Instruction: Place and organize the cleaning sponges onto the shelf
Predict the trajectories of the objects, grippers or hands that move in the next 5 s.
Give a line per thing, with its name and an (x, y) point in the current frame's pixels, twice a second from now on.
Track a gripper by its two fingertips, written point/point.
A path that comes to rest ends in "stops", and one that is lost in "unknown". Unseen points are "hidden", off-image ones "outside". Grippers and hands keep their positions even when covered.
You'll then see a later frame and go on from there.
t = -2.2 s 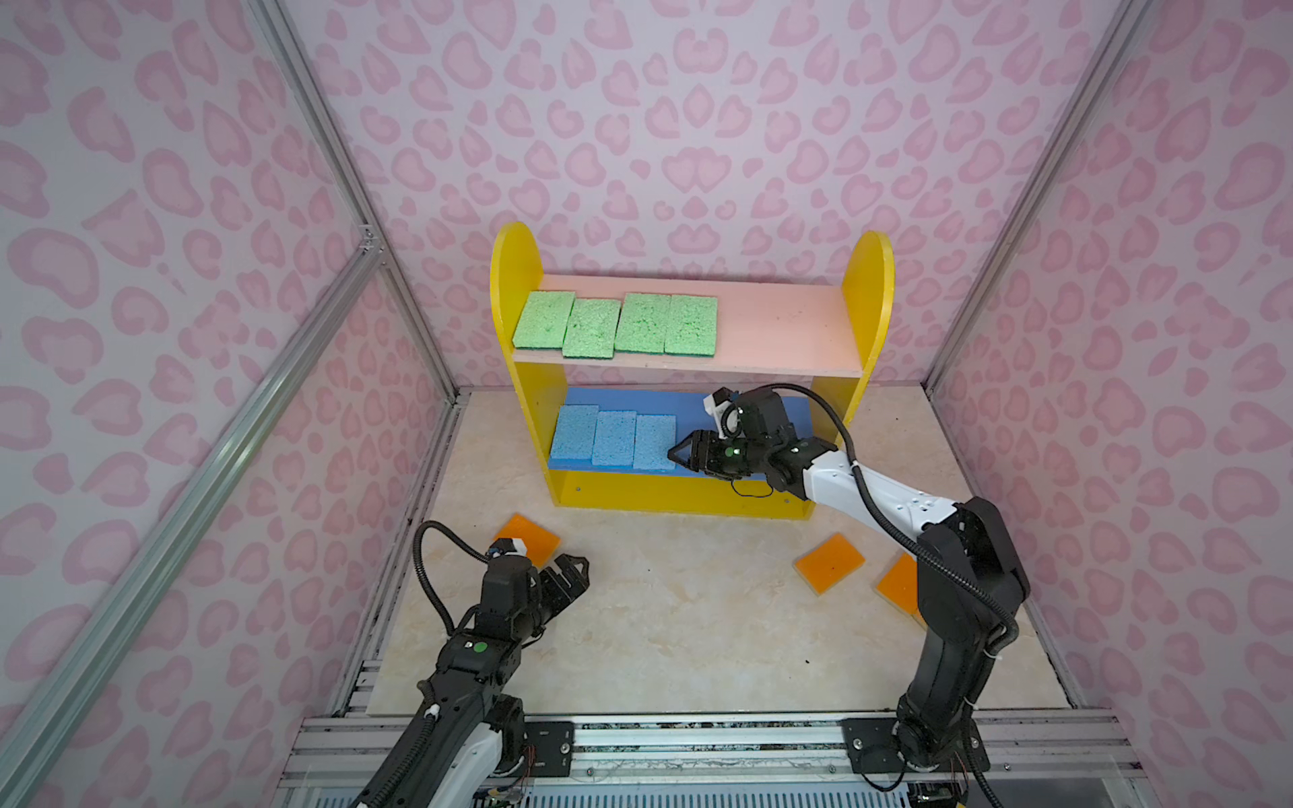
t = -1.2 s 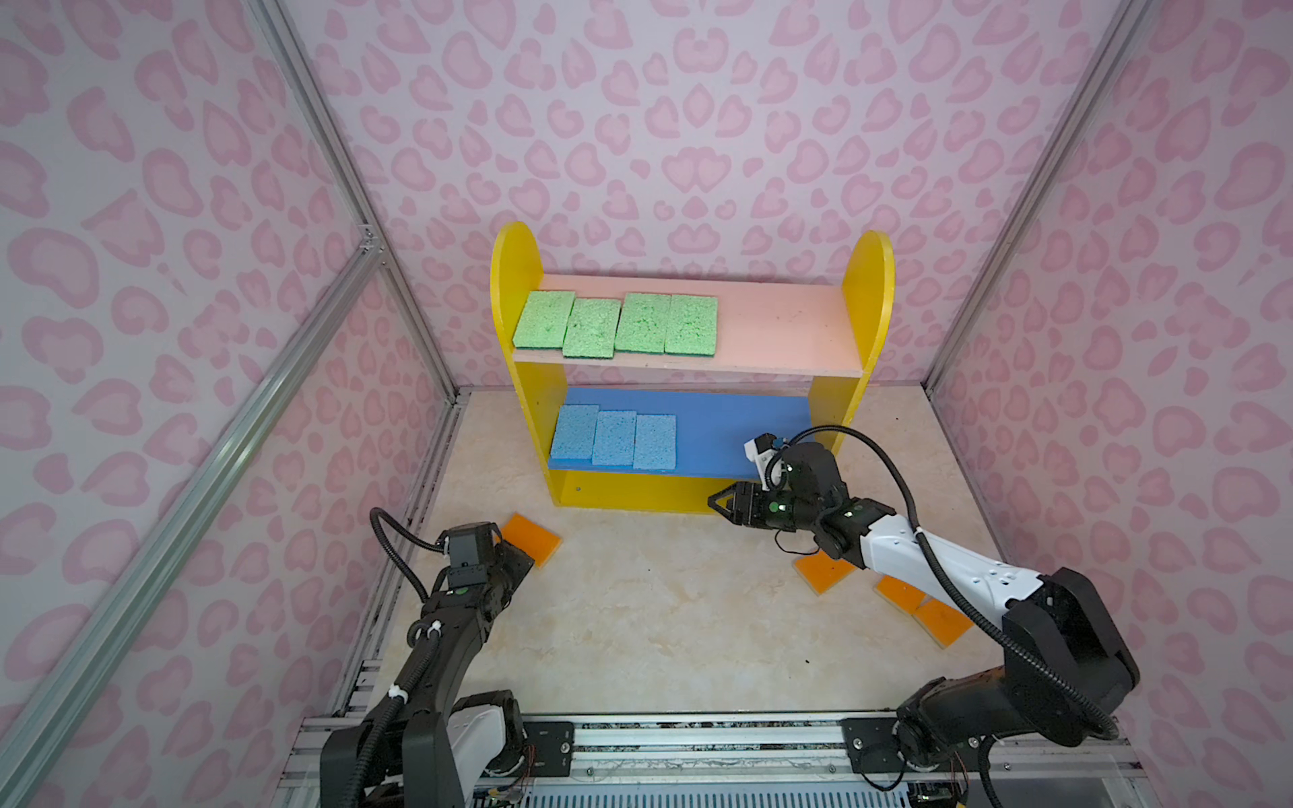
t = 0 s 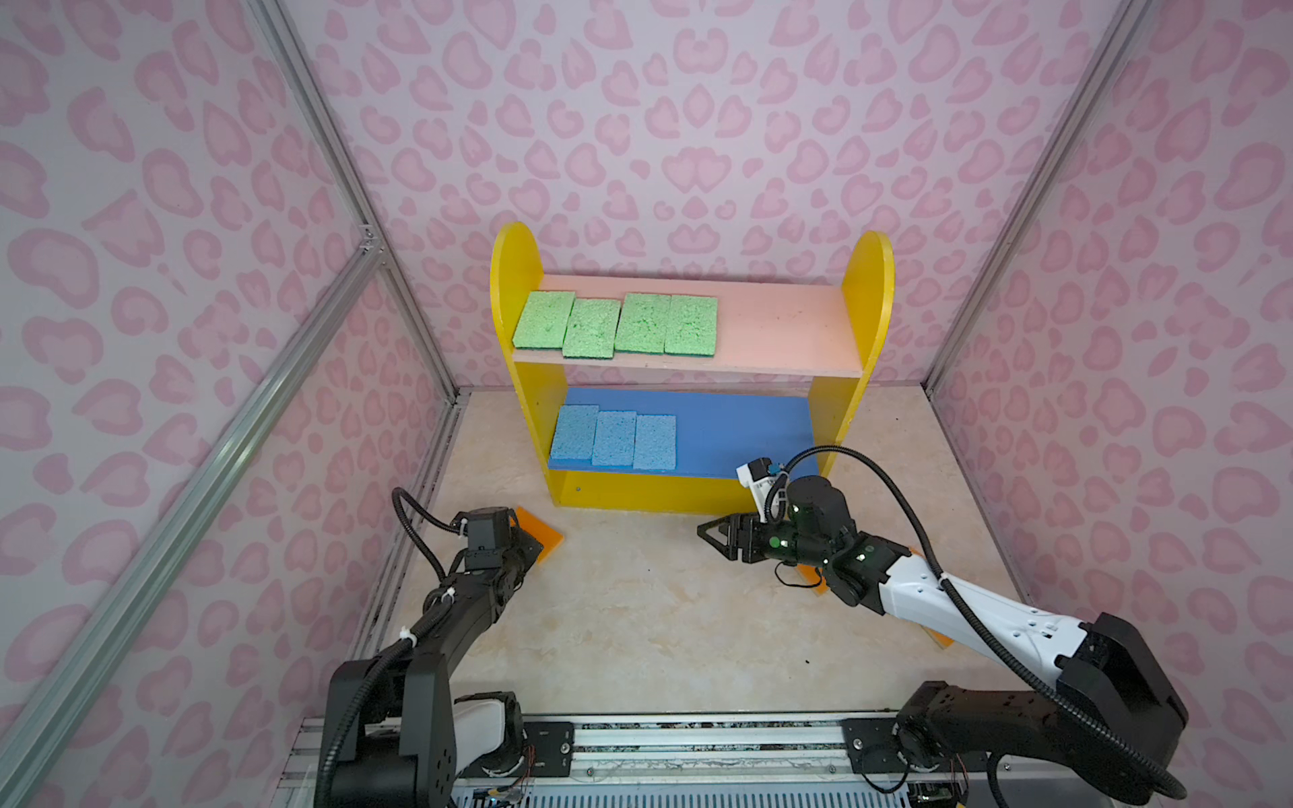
orange sponge: (533, 535) (557, 538) (582, 541) (606, 543) (610, 541) (612, 535) (612, 522) (601, 502) (594, 492) (586, 483) (581, 476)
robot's left gripper: (525, 547)/(526, 546) (571, 558)/(571, 557) (591, 570)/(591, 569) (599, 555)/(599, 555) (602, 553)/(603, 553) (581, 563)/(611, 542) (539, 587)/(573, 554) (526, 603)/(556, 565) stops
robot's right gripper: (699, 530)/(718, 527) (678, 567)/(695, 569) (659, 561)/(670, 565) (642, 561)/(651, 564) (636, 560)/(640, 563) (640, 562)/(640, 562) (630, 544)/(631, 545) (613, 524)/(614, 524) (606, 518)/(606, 519) (601, 506)/(601, 506) (592, 501)/(592, 501)

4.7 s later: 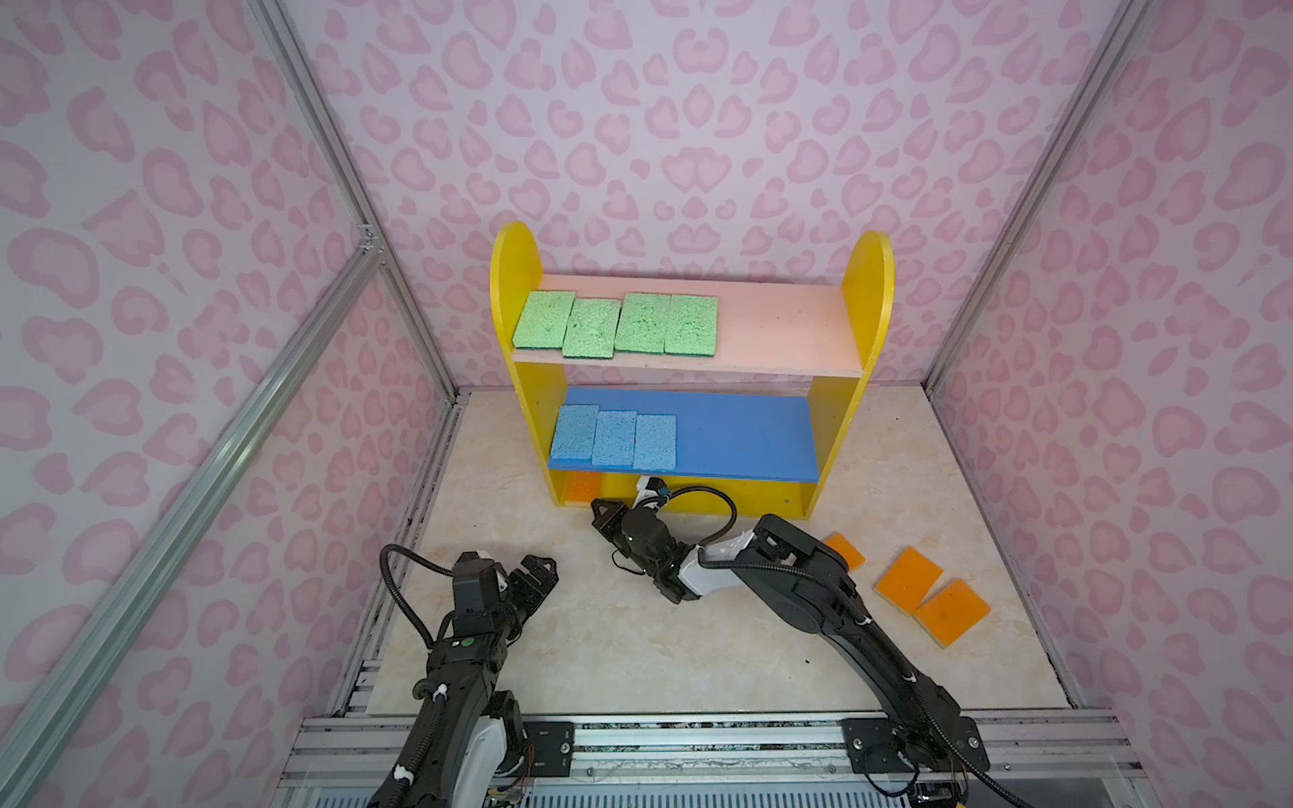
robot's left gripper: (526, 600)/(554, 563) (528, 599)/(555, 562) (527, 599)/(555, 562) (527, 599)/(555, 563) (540, 593)/(573, 562) (562, 593)/(599, 566) (603, 586)/(650, 568) (658, 570)/(707, 558) (677, 565)/(726, 556) (663, 568)/(711, 556) (649, 572)/(696, 559)
robot's right gripper: (594, 501)/(594, 501) (587, 496)/(589, 498) (584, 497)/(595, 507) (593, 505)/(606, 516) (603, 529)/(618, 536) (639, 551)/(654, 557) (703, 557)/(715, 562) (822, 545)/(833, 554) (838, 593)/(849, 606) (827, 581)/(838, 594) (821, 576)/(827, 584)

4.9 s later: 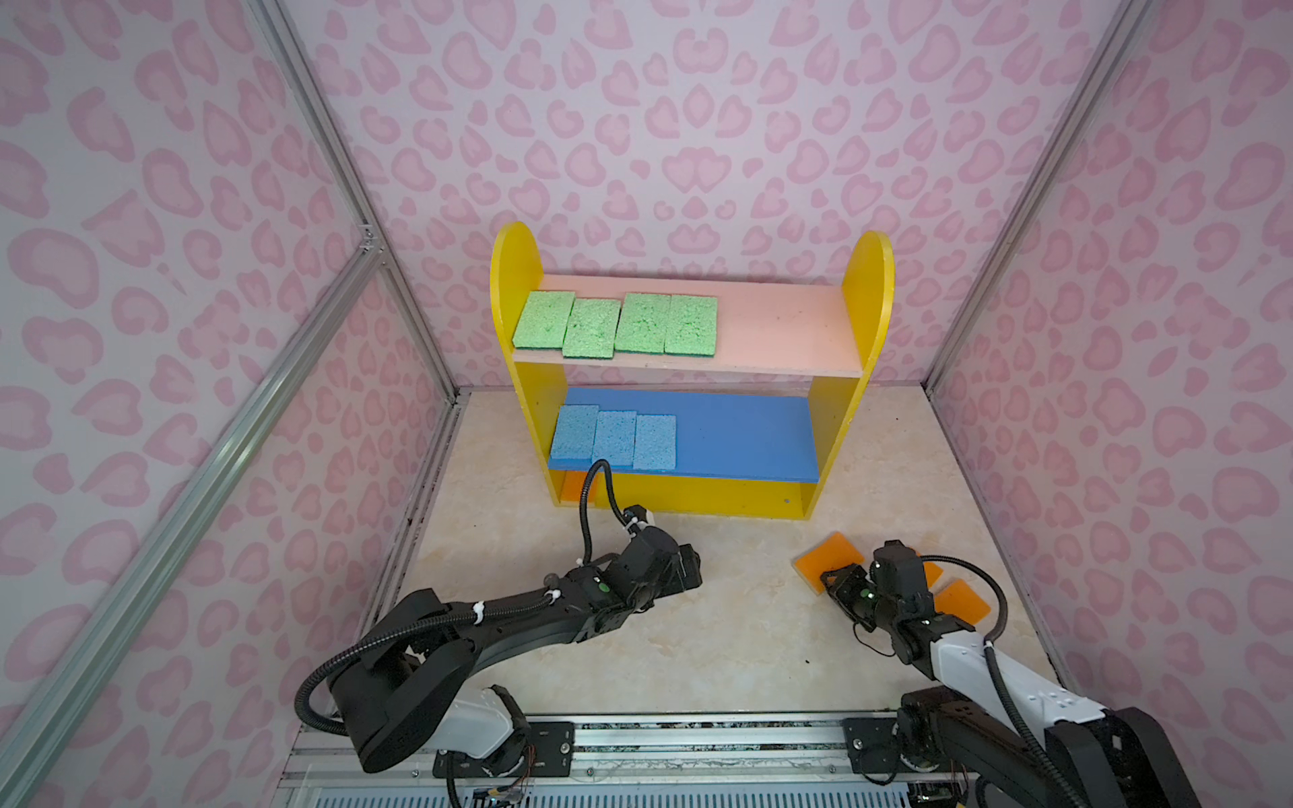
orange sponge: (828, 562) (814, 555) (780, 566) (735, 571) (683, 570) (647, 570) (636, 566) (634, 566) (628, 566) (621, 564) (616, 559)
robot's left gripper: (653, 571)/(699, 558) (637, 575)/(683, 562) (628, 578)/(673, 563) (607, 582)/(640, 566) (603, 582)/(628, 567) (600, 578)/(620, 563) (603, 568)/(621, 554) (600, 565)/(617, 551) (611, 556)/(616, 552) stops
robot's right gripper: (823, 577)/(832, 587) (815, 574)/(817, 576) (798, 580)/(798, 581) (749, 591)/(749, 591) (692, 584)/(693, 584) (662, 585)/(662, 585) (647, 583)/(647, 583) (648, 579)/(649, 579) (638, 581)/(639, 581) (644, 580)/(655, 580) (637, 573)/(644, 576)

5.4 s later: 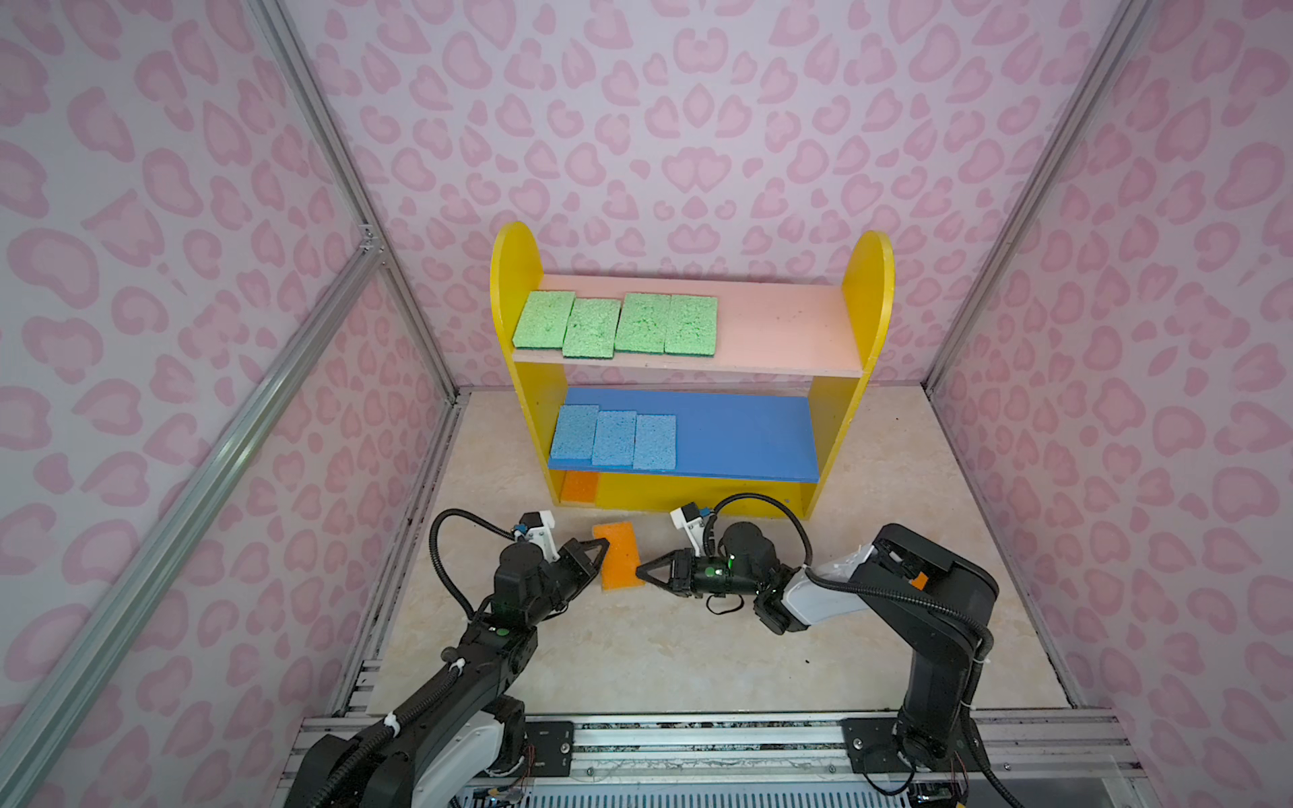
orange sponge: (616, 555) (635, 548) (651, 539) (648, 521) (640, 505) (629, 497) stops
robot's left gripper: (607, 544)/(608, 543) (594, 554)/(617, 532) (565, 574)/(600, 549) (550, 580)/(587, 555) stops
robot's right gripper: (637, 573)/(638, 574) (650, 568)/(650, 568) (666, 557)/(667, 558) (664, 543)/(664, 543) (652, 522)/(652, 522) (642, 512)/(643, 512) (634, 509)/(645, 516) (644, 522)/(654, 530) (640, 518)/(646, 525) stops

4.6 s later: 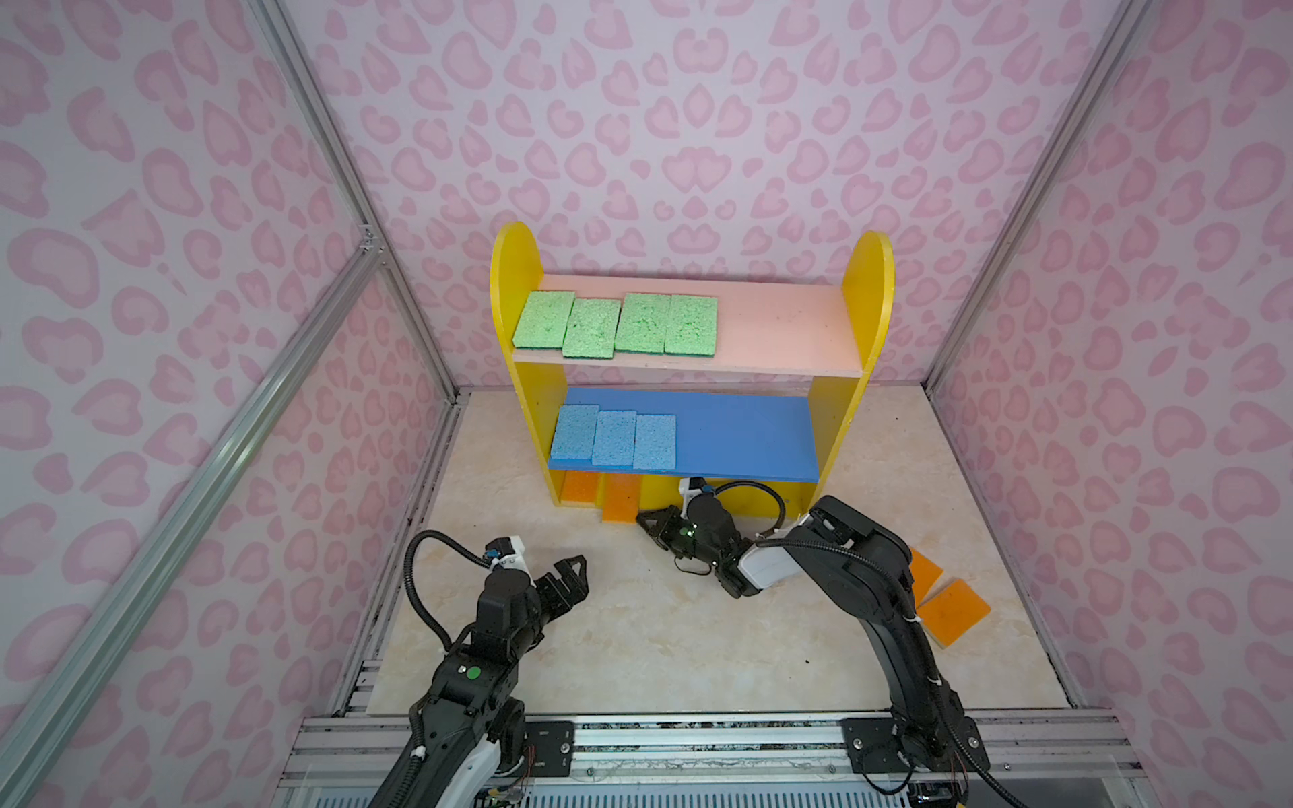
robot's left gripper: (545, 582)/(583, 559) (545, 581)/(583, 559) (545, 580)/(583, 558) (545, 581)/(583, 559) (545, 581)/(583, 560) (545, 582)/(583, 560) (545, 582)/(583, 560) (545, 580)/(584, 559) (565, 587)/(608, 571) (598, 573)/(643, 563) (613, 566)/(657, 556)
robot's right gripper: (638, 517)/(639, 517) (633, 517)/(641, 525) (631, 516)/(636, 521) (634, 514)/(635, 515) (630, 503)/(631, 504) (629, 501)/(630, 502) (625, 499)/(633, 505) (629, 515)/(645, 523) (670, 526)/(689, 531) (763, 536)/(787, 545) (869, 557)/(893, 577)

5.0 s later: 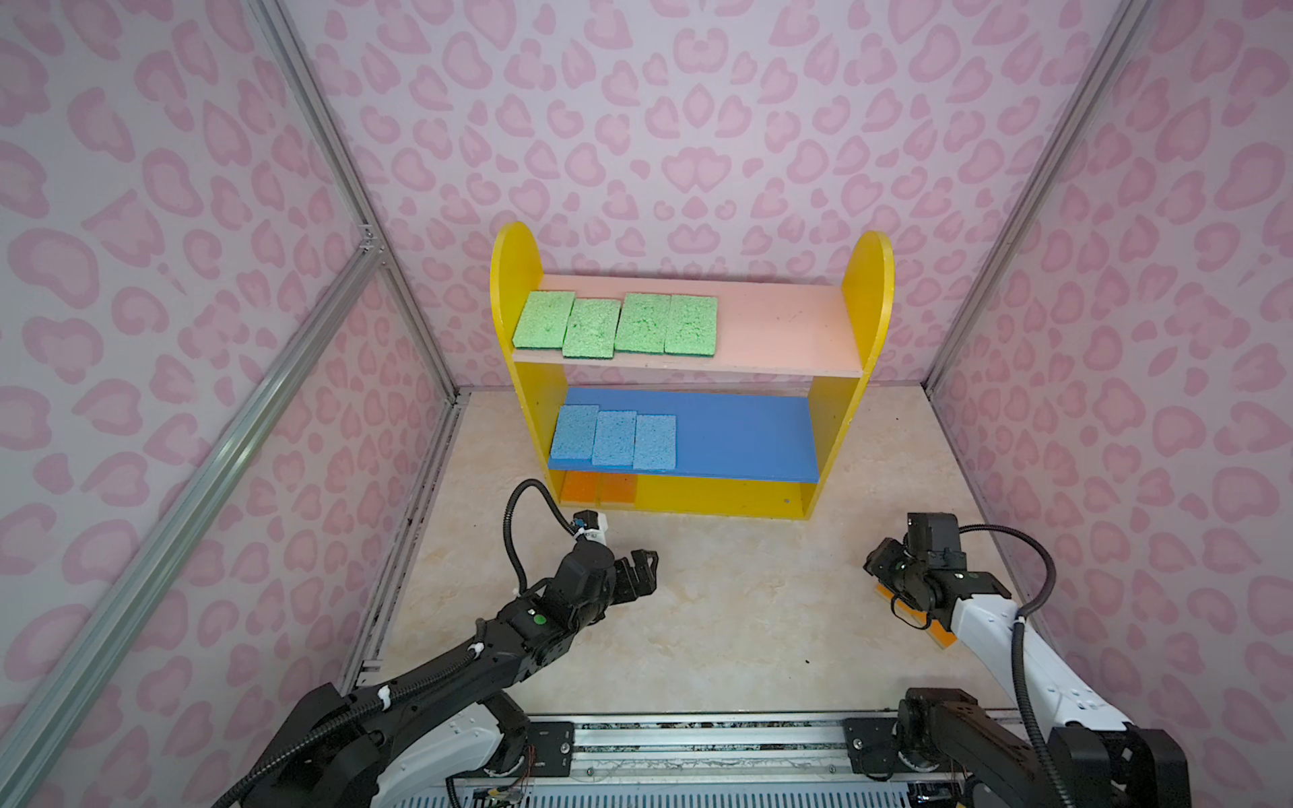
orange sponge: (907, 580) (907, 580) (859, 572) (753, 570) (682, 575) (671, 578) (671, 578) (671, 578) (676, 578) (669, 580) (624, 578)
robot's left gripper: (613, 566)/(657, 556) (612, 568)/(655, 558) (610, 567)/(652, 556) (592, 570)/(632, 555) (572, 587)/(612, 569) (588, 603)/(623, 593) (617, 596)/(644, 589) (642, 582)/(672, 574) (661, 577)/(670, 574) (657, 575)/(658, 575) (613, 572)/(613, 572)
robot's right gripper: (869, 557)/(893, 577) (876, 575)/(891, 587) (858, 575)/(858, 575) (753, 586)/(754, 586) (649, 580)/(666, 580) (672, 566)/(693, 568) (705, 563)/(724, 566) (715, 565)/(734, 568) (722, 571)/(741, 574) (711, 591)/(729, 594) (676, 593)/(694, 595)

